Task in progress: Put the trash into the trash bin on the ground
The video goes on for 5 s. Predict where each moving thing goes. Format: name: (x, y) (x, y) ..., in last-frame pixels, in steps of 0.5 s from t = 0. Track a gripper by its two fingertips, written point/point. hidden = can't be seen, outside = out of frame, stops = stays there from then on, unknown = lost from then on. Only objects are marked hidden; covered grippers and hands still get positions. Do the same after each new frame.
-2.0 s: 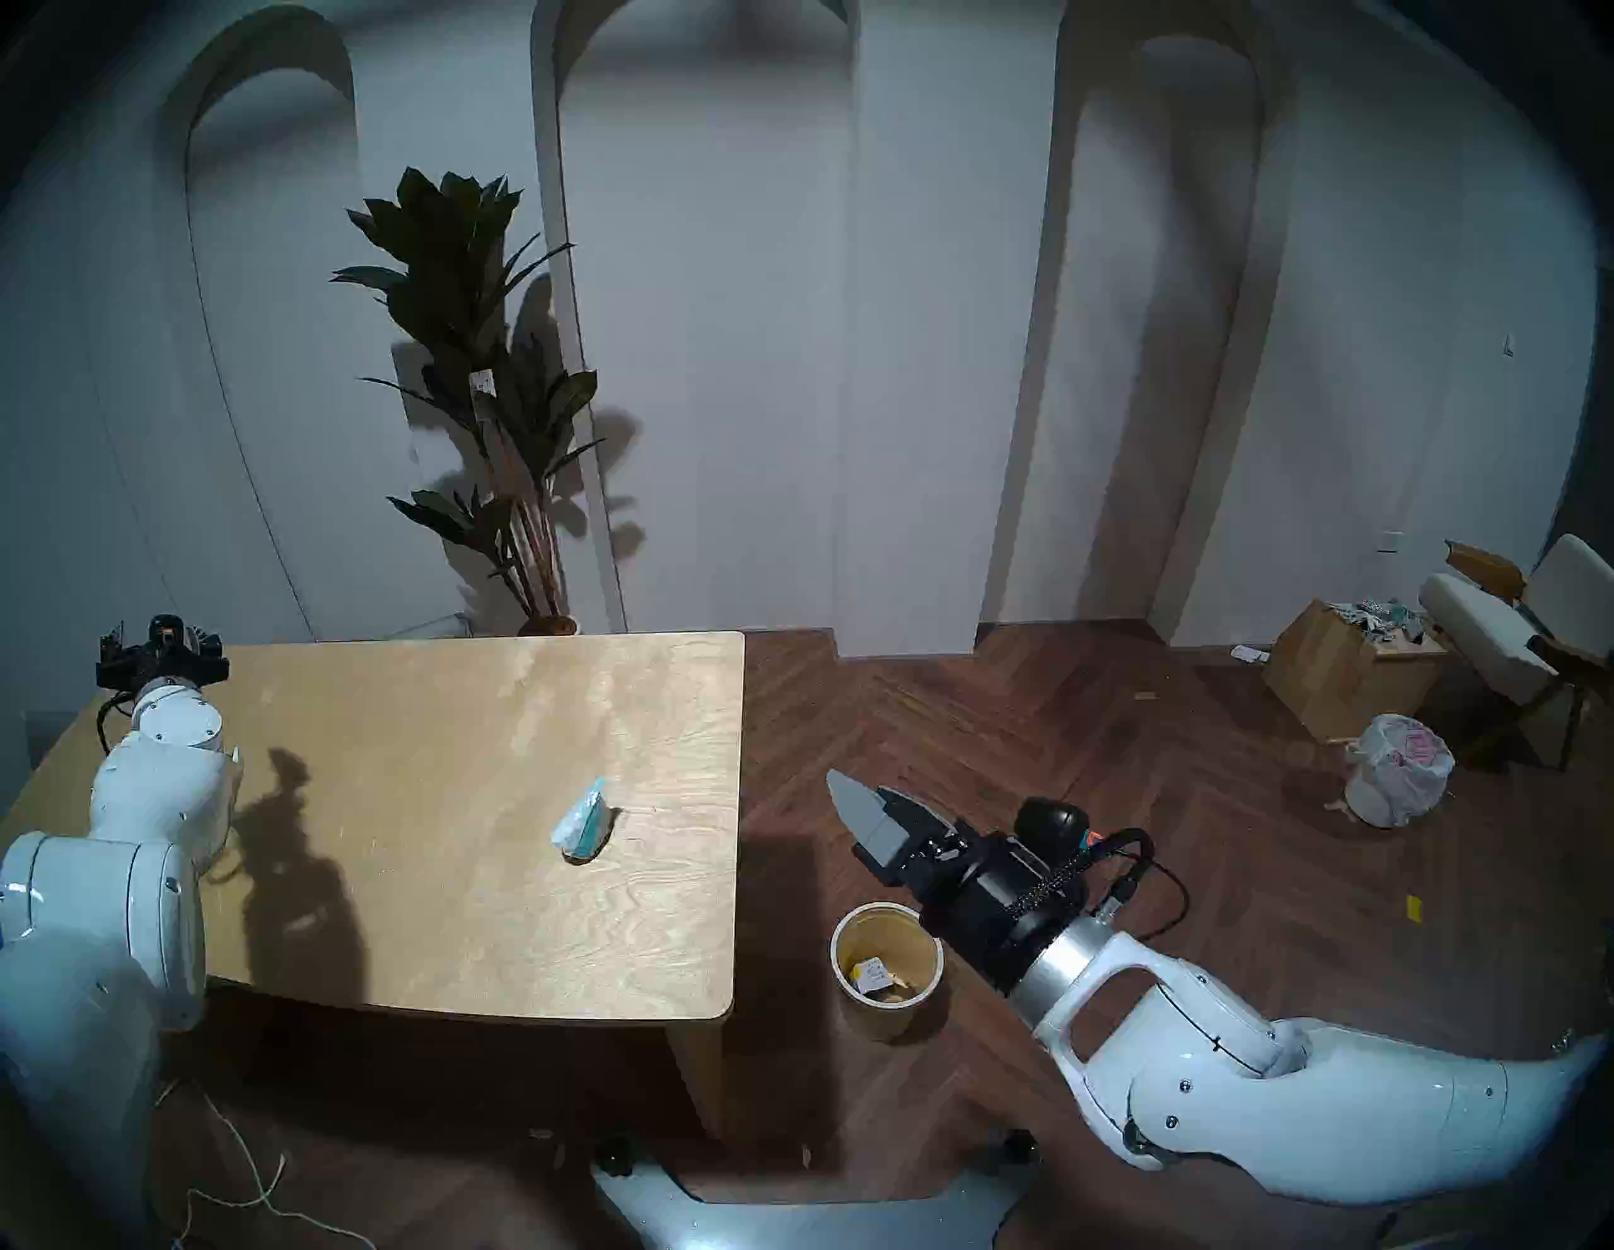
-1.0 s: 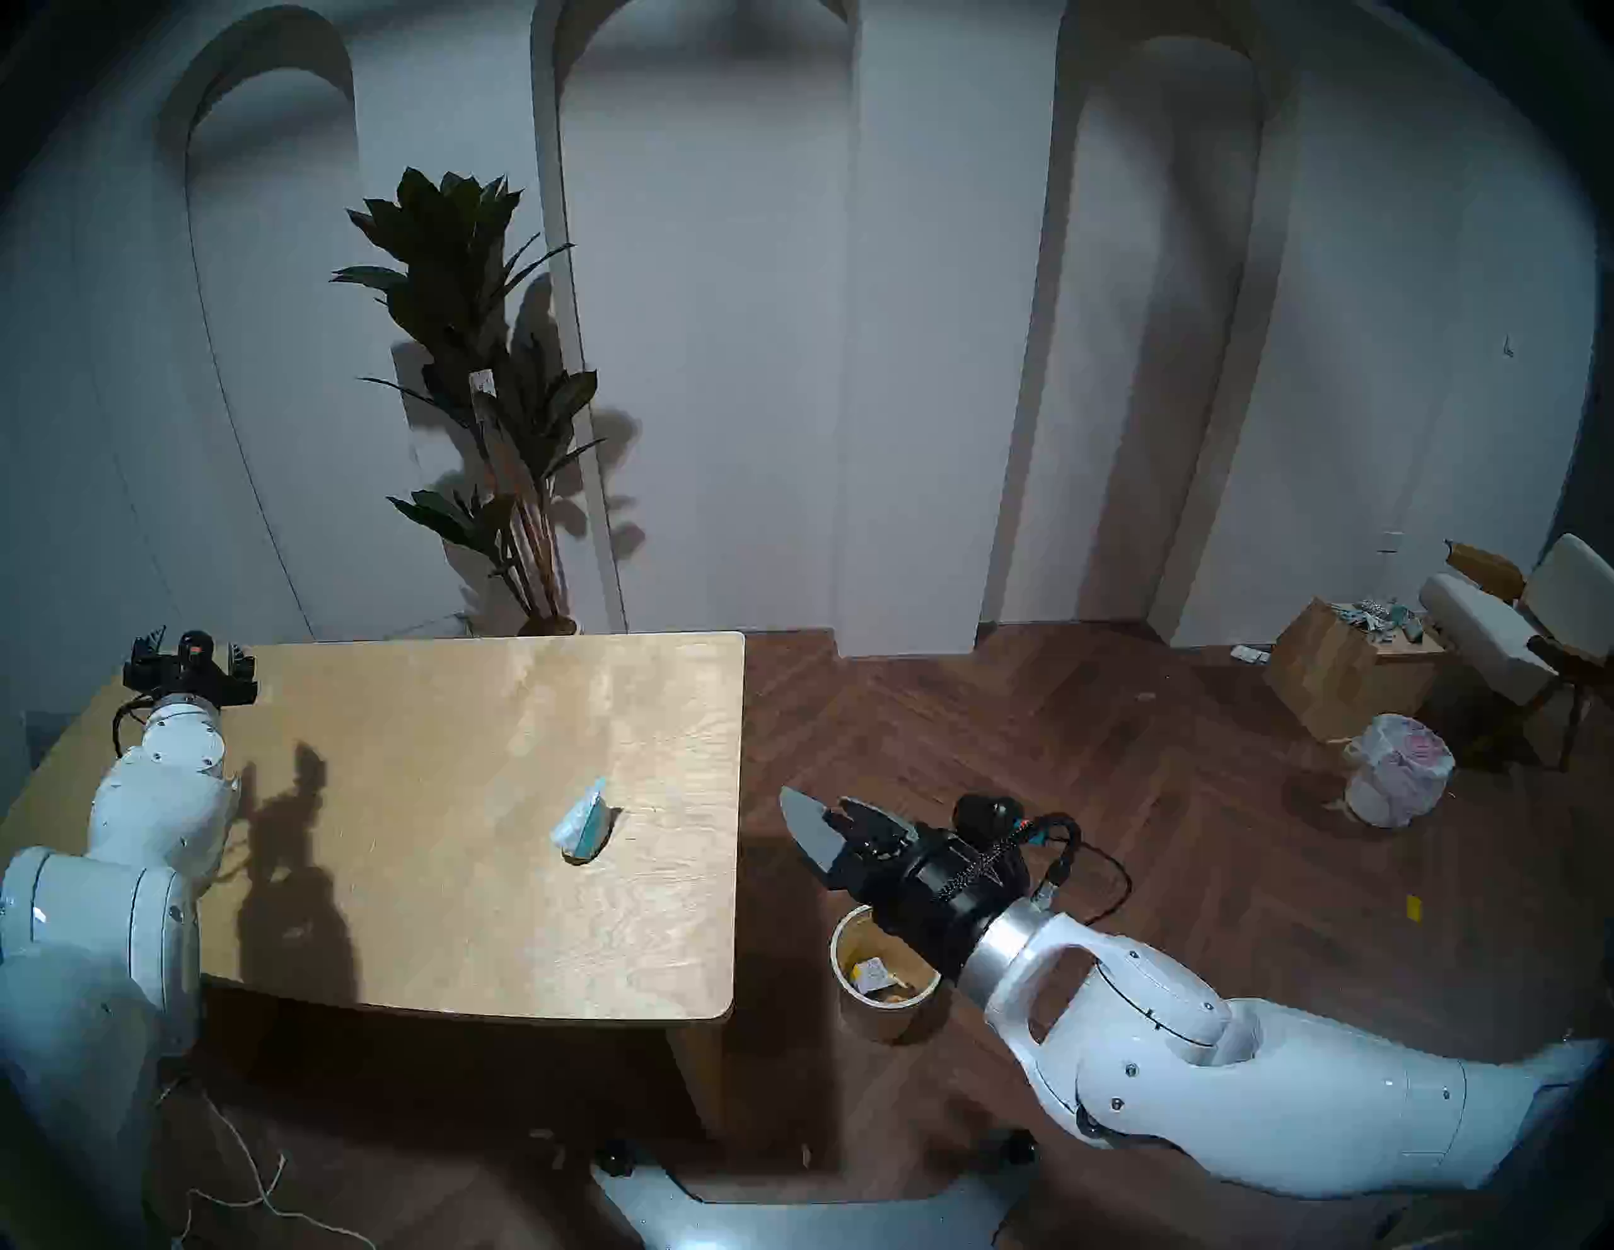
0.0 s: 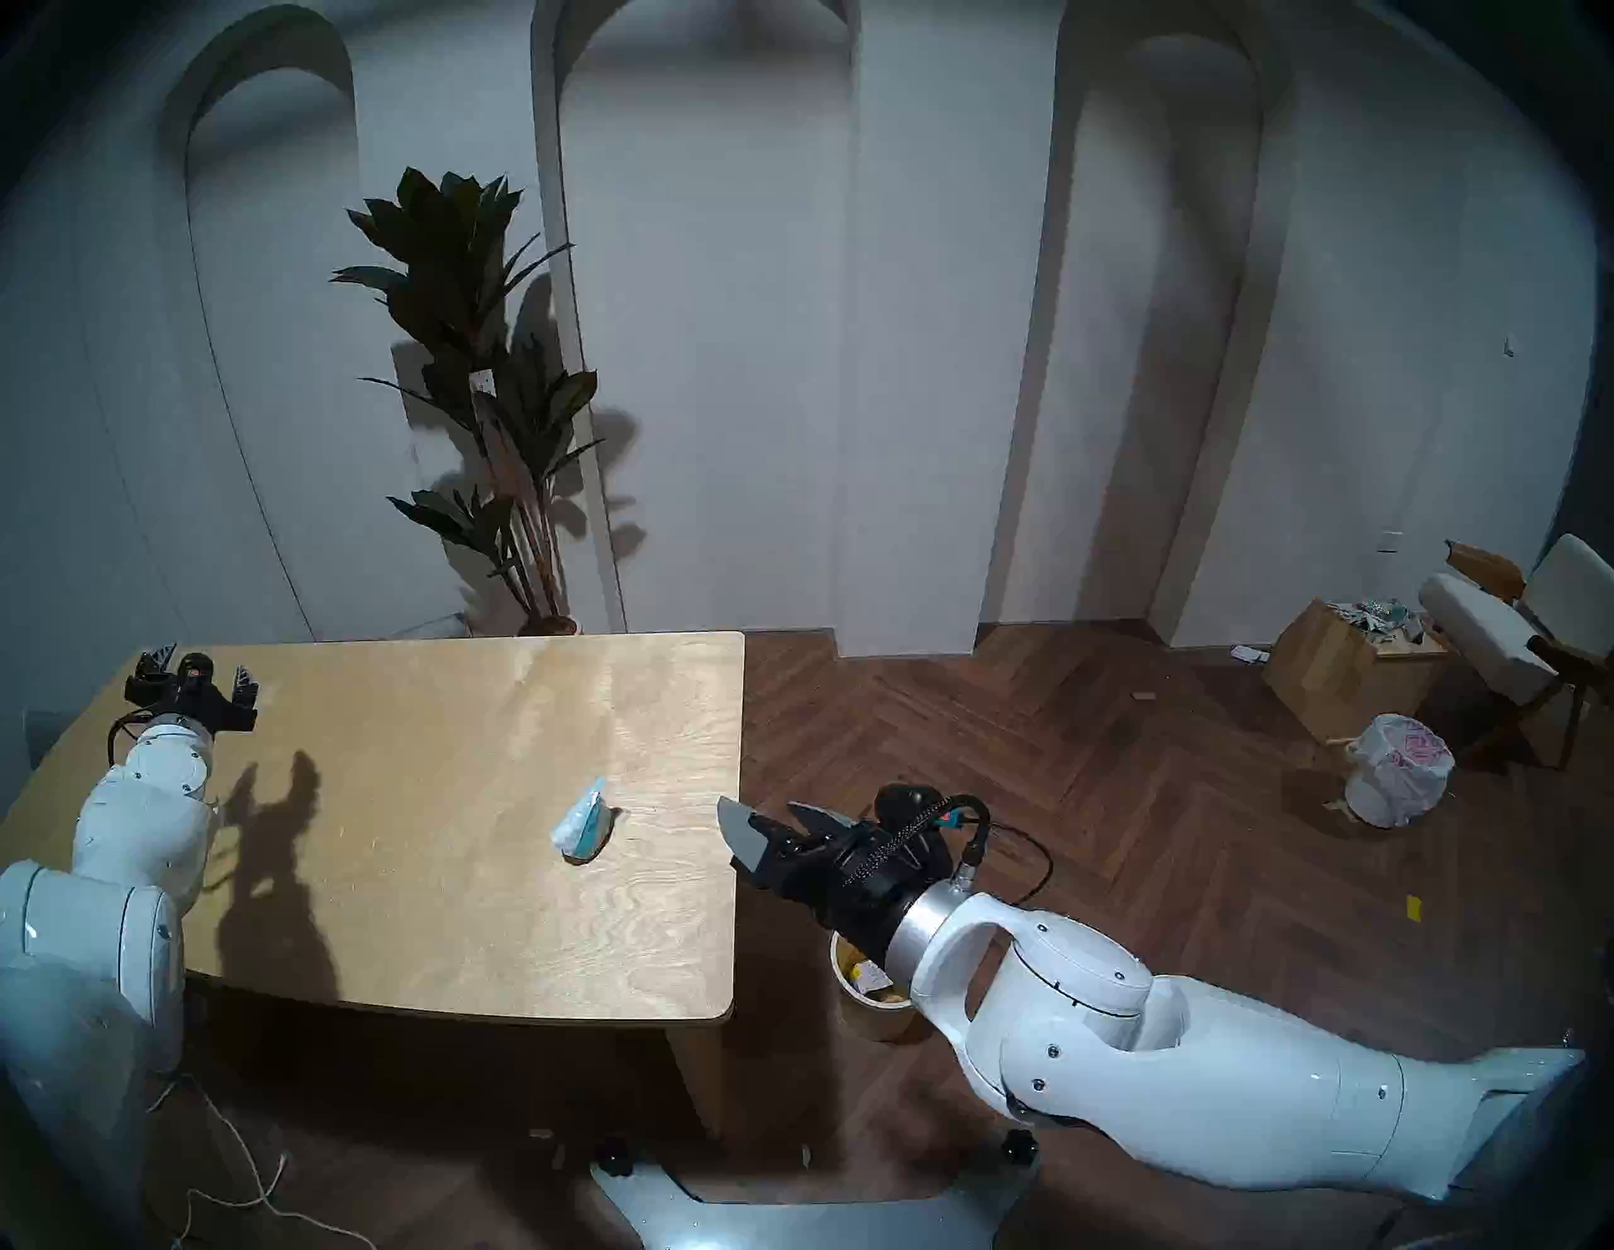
robot's right gripper: (783, 810)/(718, 806) (747, 817)/(678, 817) (719, 820)/(645, 824) (704, 816)/(628, 823) (690, 806)/(613, 815) (665, 803)/(586, 817) (634, 809)/(553, 828) stops

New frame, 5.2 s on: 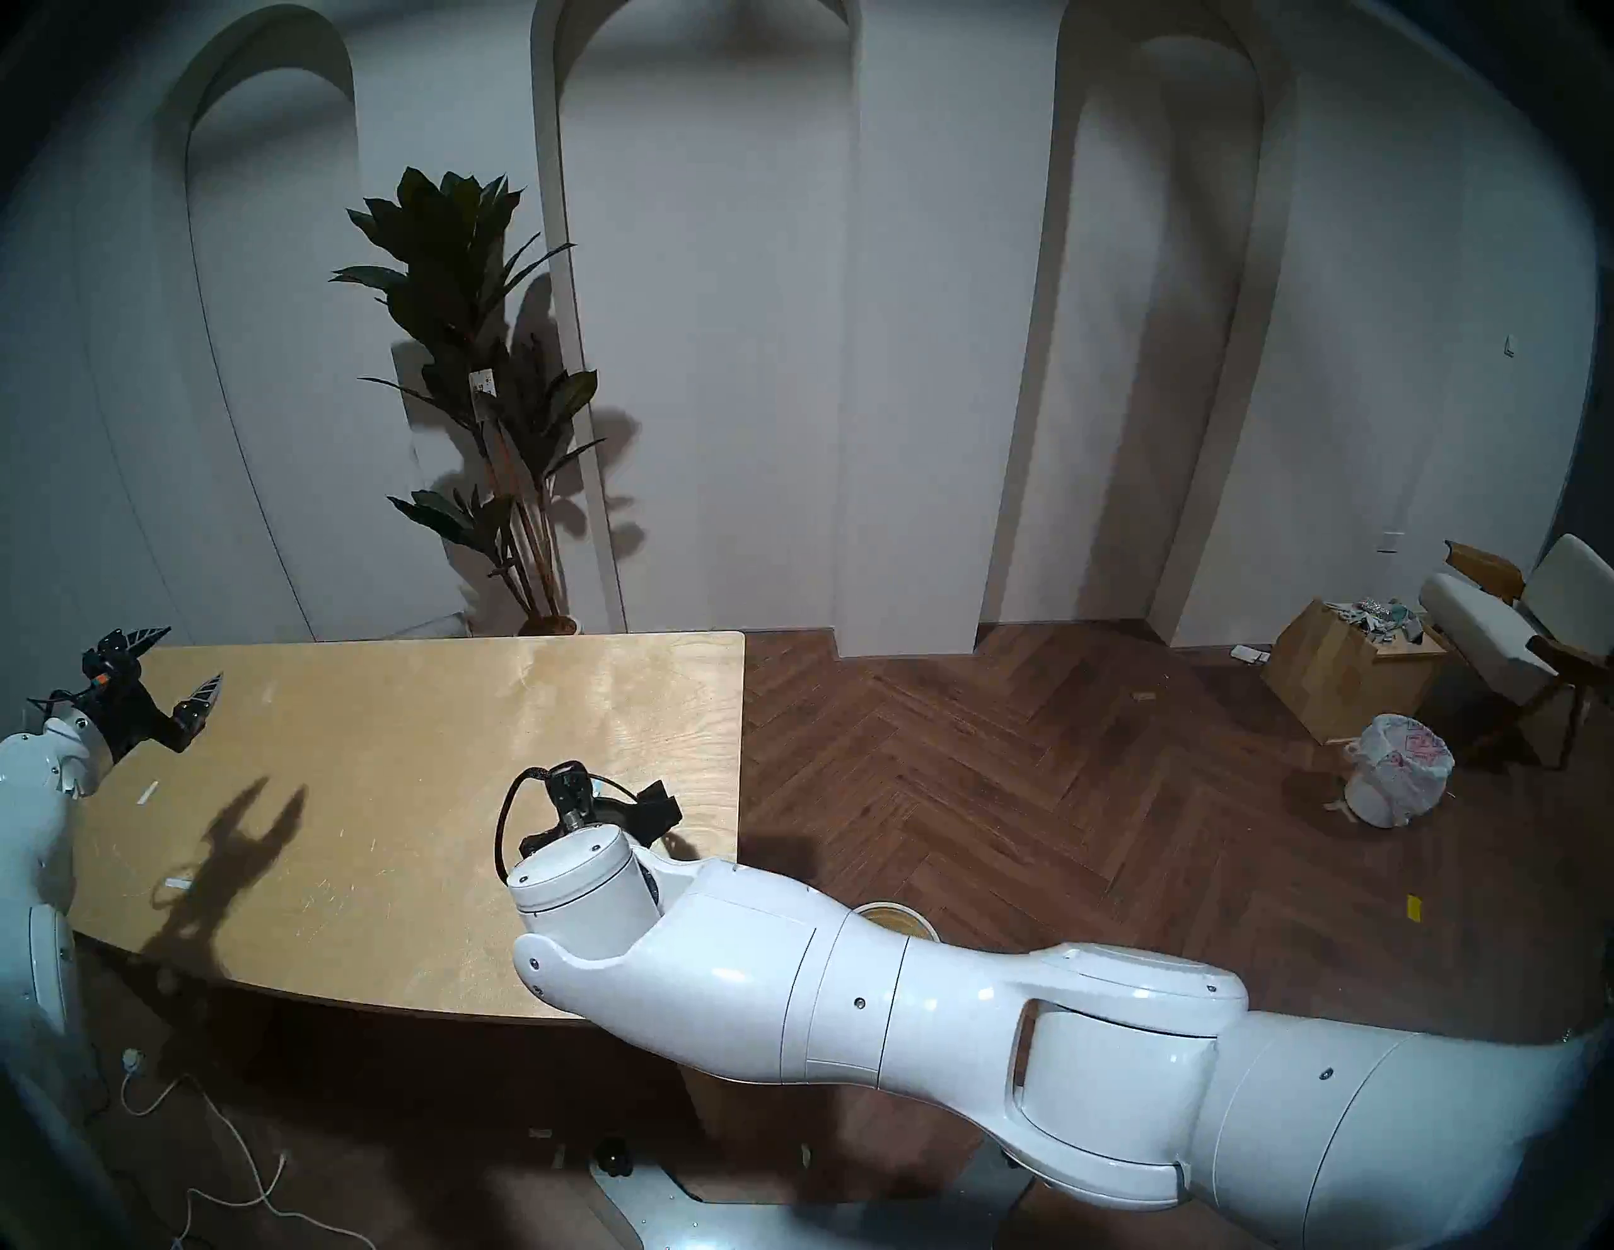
robot's right gripper: (627, 803)/(554, 834) (627, 812)/(557, 844) (625, 809)/(555, 840) (611, 802)/(540, 831) (608, 802)/(536, 828) (623, 813)/(551, 835) (630, 823)/(559, 842) (612, 809)/(540, 825) (613, 793)/(540, 808) (637, 789)/(566, 802) (659, 798)/(591, 810)

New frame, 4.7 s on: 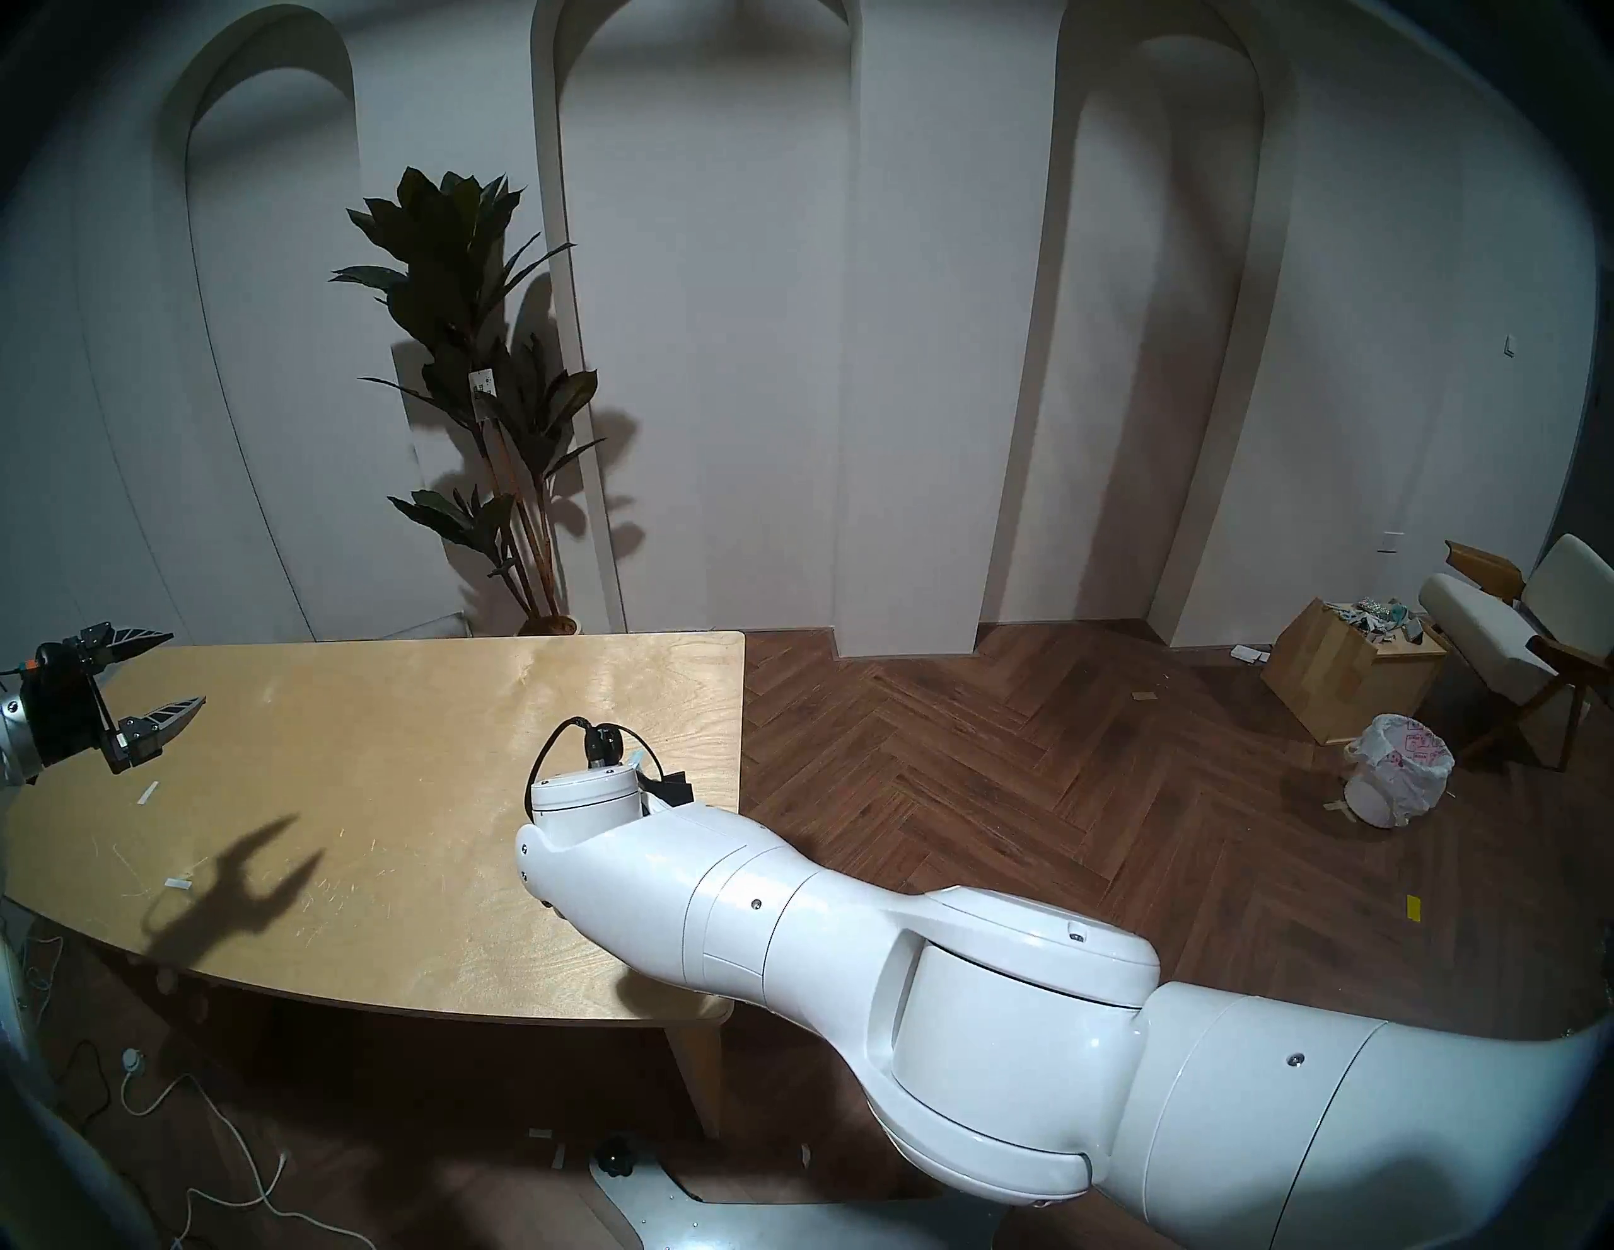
teal and white packet: hidden hidden (676, 745) (779, 704) (850, 689) (878, 703) (886, 712) (894, 715) (908, 726) (914, 738) (915, 748)
robot's left gripper: (152, 645)/(183, 703) (156, 645)/(184, 704) (159, 641)/(184, 702) (158, 629)/(182, 691) (213, 608)/(237, 673) (318, 608)/(350, 667) (328, 594)/(376, 639) (319, 589)/(381, 621) (286, 592)/(360, 613) (308, 617)/(380, 638) (306, 616)/(379, 638)
robot's right gripper: (646, 792)/(576, 805) (631, 803)/(623, 804) (650, 759)/(642, 761) (775, 713)/(767, 714) (853, 692)/(846, 692) (873, 718)/(866, 718) (879, 723)/(873, 723) (880, 729)/(874, 728) (900, 738)/(894, 738) (900, 749)/(894, 749) (902, 758)/(897, 758)

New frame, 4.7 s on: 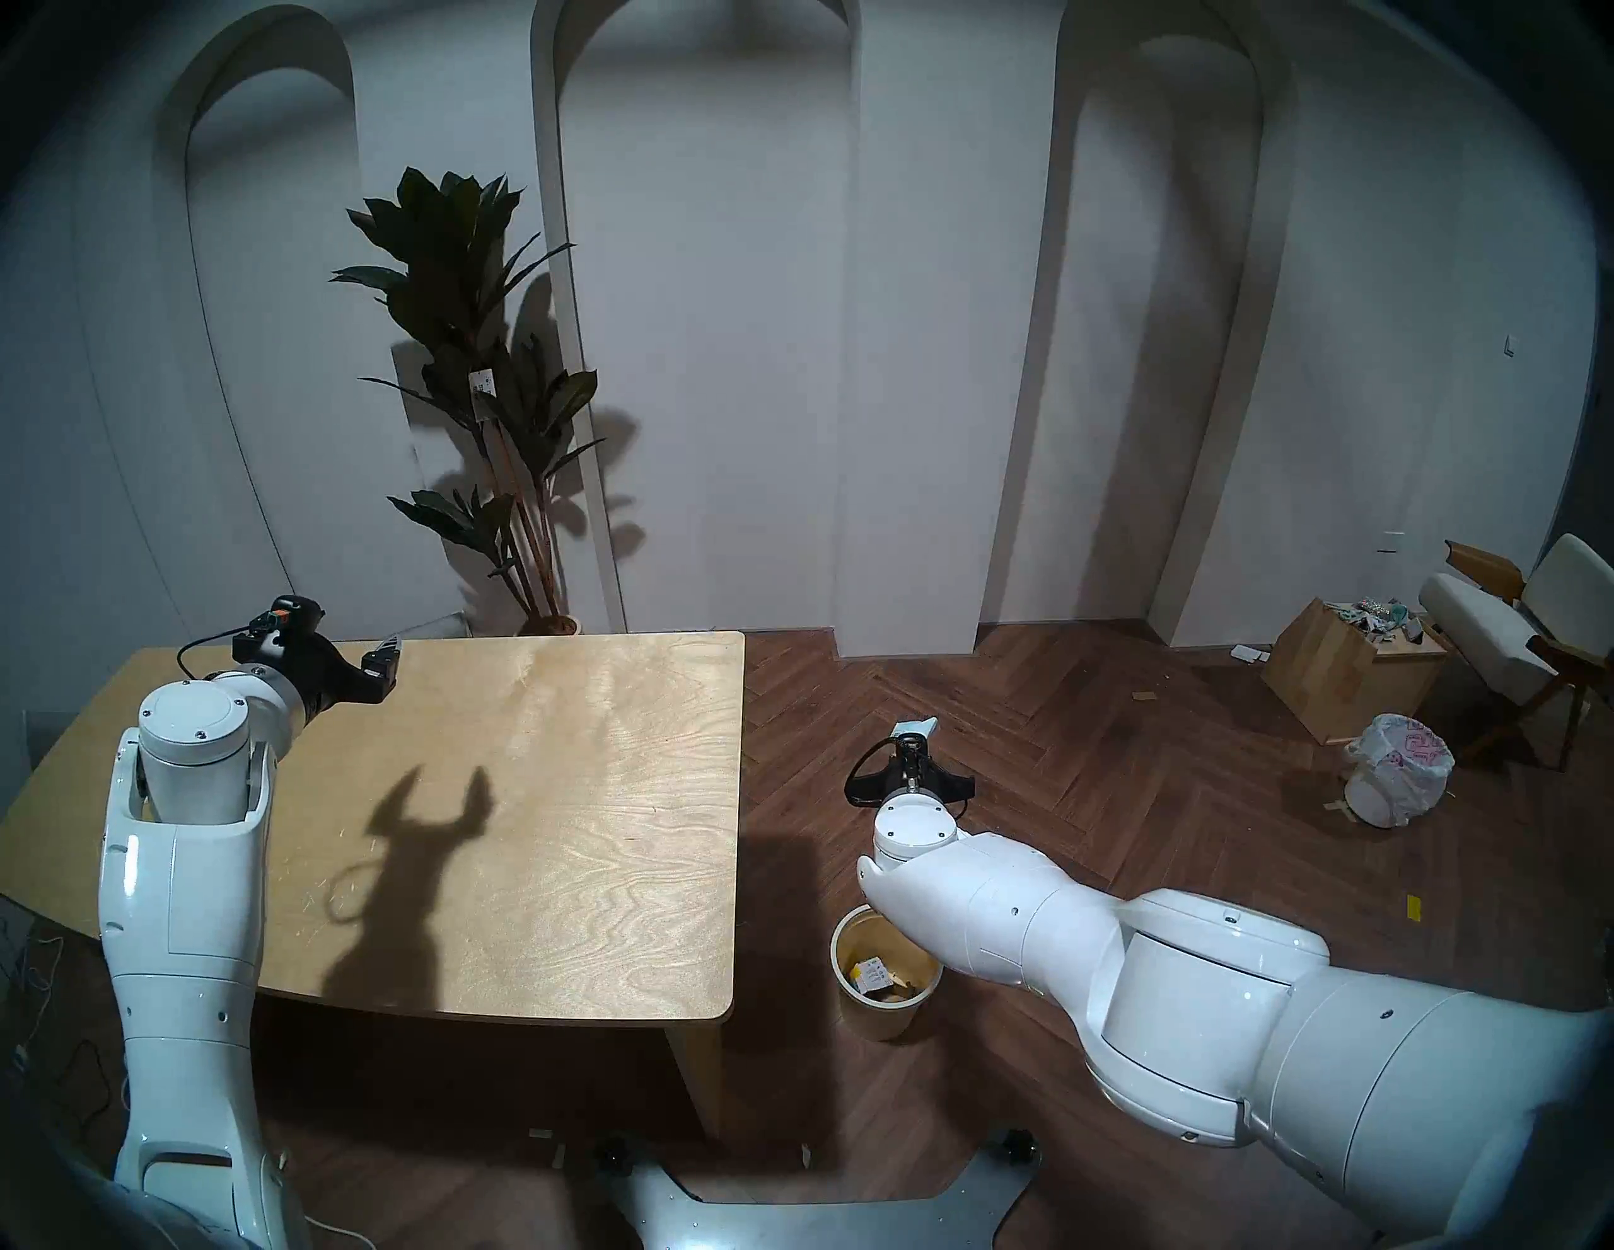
teal and white packet: (913, 741) (916, 754) (914, 762) (897, 756) (896, 754) (899, 756) (896, 791) (885, 878) (875, 965) (873, 983) (873, 983)
robot's right gripper: (900, 753)/(895, 753) (908, 762)/(902, 762) (903, 775)/(897, 776) (881, 768)/(876, 769) (879, 768)/(875, 769) (882, 770)/(877, 771) (883, 771)/(878, 772) (887, 773)/(882, 773) (912, 771)/(859, 779) (910, 757)/(854, 765) (920, 658)/(863, 662)

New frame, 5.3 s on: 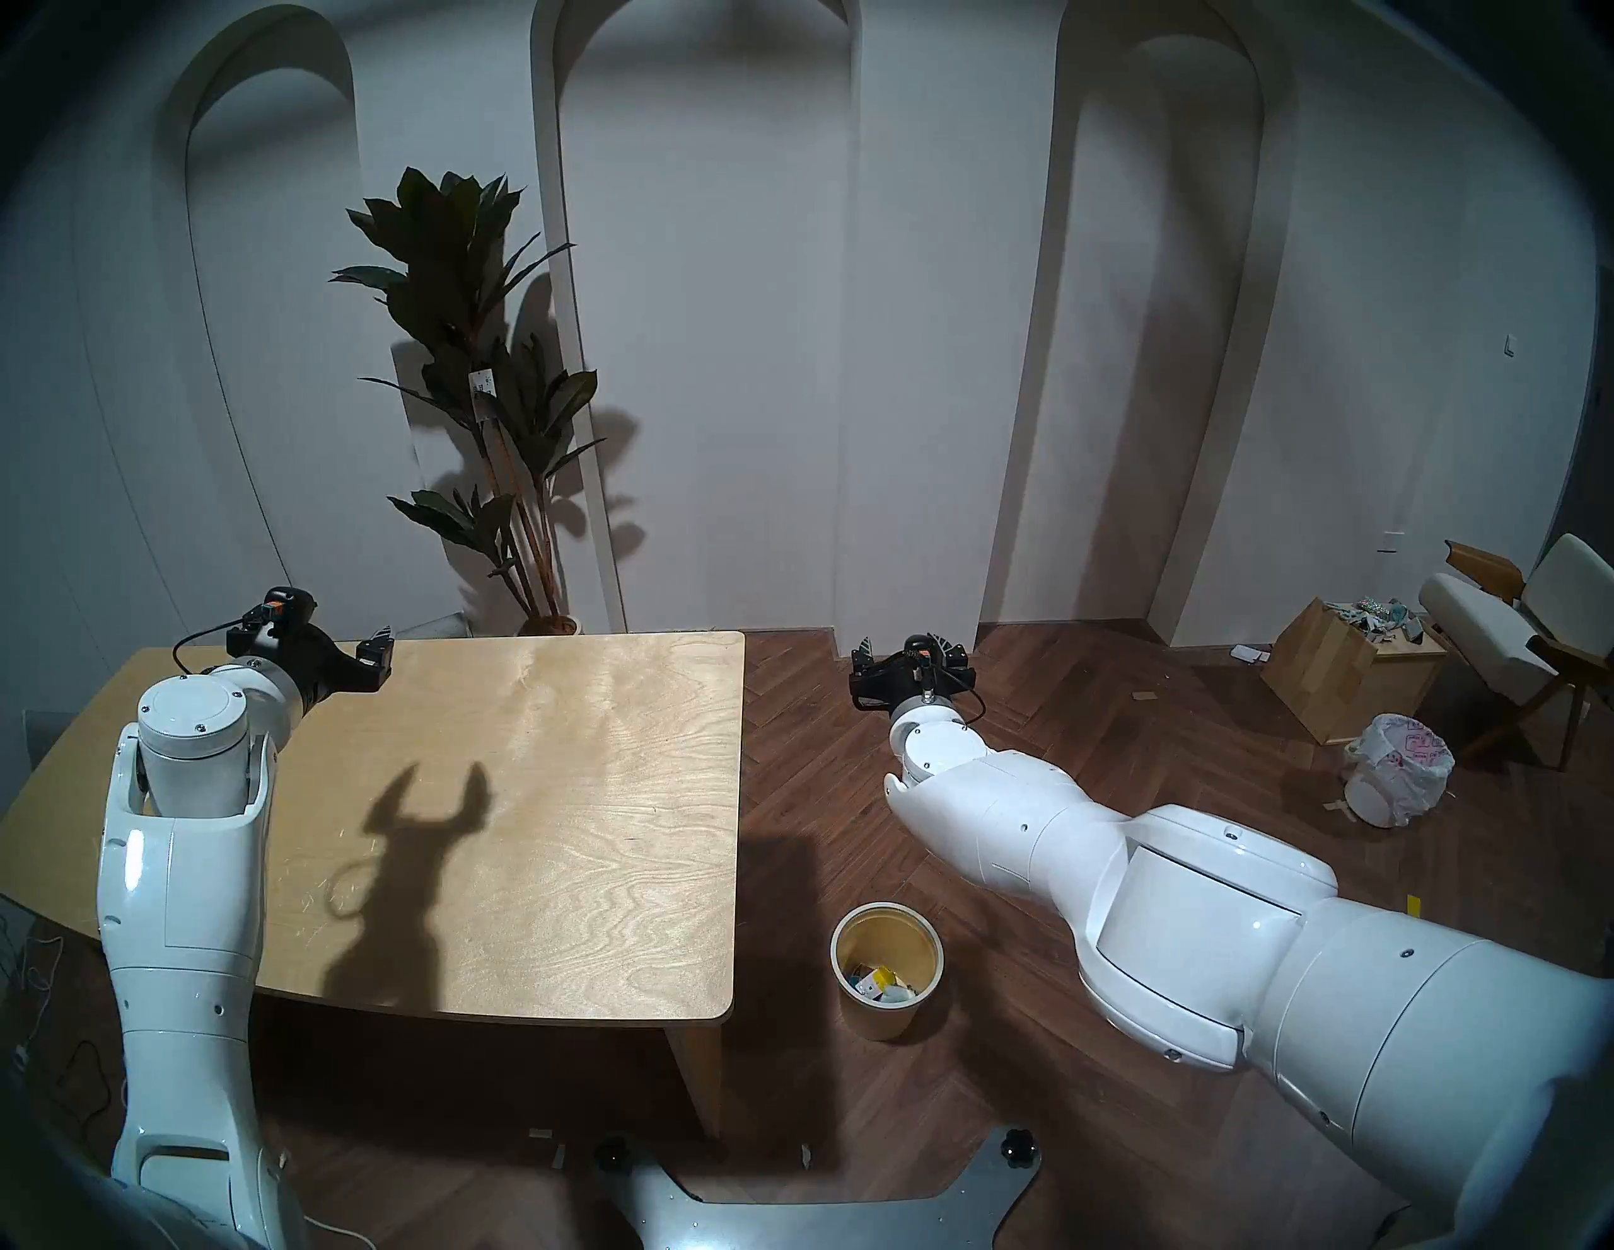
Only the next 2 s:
robot's right gripper: (915, 635)/(857, 638) (890, 681)/(833, 686) (887, 694)/(829, 699) (903, 667)/(843, 670) (907, 649)/(845, 652)

